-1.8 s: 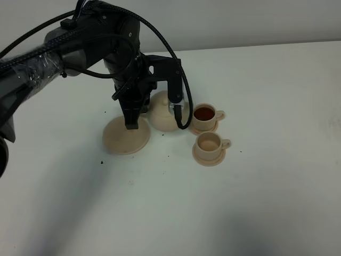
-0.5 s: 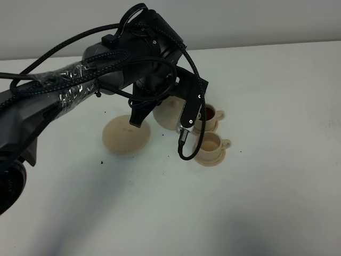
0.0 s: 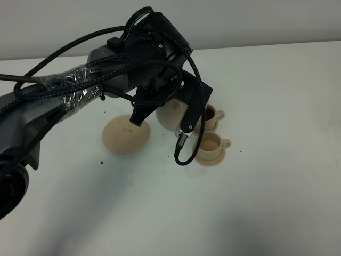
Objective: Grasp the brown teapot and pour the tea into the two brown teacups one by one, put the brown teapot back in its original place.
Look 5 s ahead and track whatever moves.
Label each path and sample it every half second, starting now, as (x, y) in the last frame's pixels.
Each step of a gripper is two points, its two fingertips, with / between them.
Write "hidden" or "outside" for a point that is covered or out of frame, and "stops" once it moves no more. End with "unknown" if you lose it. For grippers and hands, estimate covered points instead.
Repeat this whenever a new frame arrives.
brown teapot: (176, 111) (175, 118) (176, 119) (176, 120) (178, 121) (179, 120) (181, 118) (183, 118) (184, 117) (186, 114) (187, 114)
black robot gripper: (158, 97)/(154, 102) (158, 102)/(155, 107) (159, 102)/(156, 107) (161, 103)/(156, 108) (163, 102)/(158, 107) (165, 101)/(160, 105) (169, 98)/(164, 103) (171, 97)/(167, 102) (172, 96)/(168, 101) (175, 94)/(171, 98) (176, 93)/(172, 98)

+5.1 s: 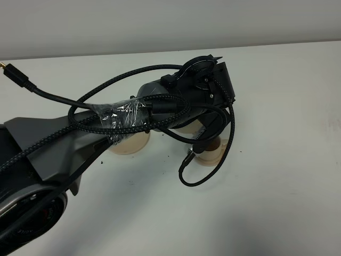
brown teapot: (187, 114) (187, 114) (187, 114) (189, 115) (191, 116) (192, 117) stops
black robot gripper: (176, 93)/(172, 98) (176, 93)/(172, 98) (177, 93)/(173, 98) (181, 94)/(177, 99) (184, 94)/(180, 99) (186, 94)/(181, 99) (187, 94)/(183, 99) (189, 94)/(185, 98) (192, 93)/(188, 97) stops

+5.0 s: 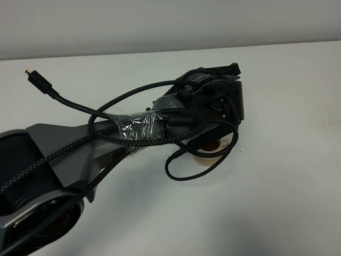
brown teapot: (194, 117) (194, 117) (194, 117) (194, 117) (194, 117) (194, 117) (193, 117) (190, 113) (177, 103) (148, 93) (131, 96)
black robot gripper: (193, 94)/(189, 98) (193, 94)/(189, 98) (193, 94)/(189, 98) (193, 94)/(189, 98) (193, 94)/(189, 98) (192, 94)/(187, 98) (187, 95)/(183, 99) (177, 96)/(174, 101) (155, 97)/(154, 102) (122, 100)/(126, 104) (111, 110)/(117, 113)

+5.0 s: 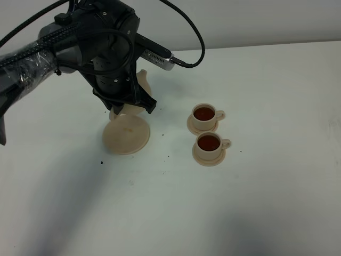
brown teapot: (131, 95) (128, 111) (125, 122) (123, 125) (122, 129) stops
black robot gripper: (111, 109)/(117, 112) (109, 125)/(116, 129) (107, 137)/(114, 140) (104, 140)/(112, 143) (102, 143)/(110, 146) (87, 153)/(98, 158) (69, 164)/(84, 172) (51, 175)/(70, 185) outside outside outside

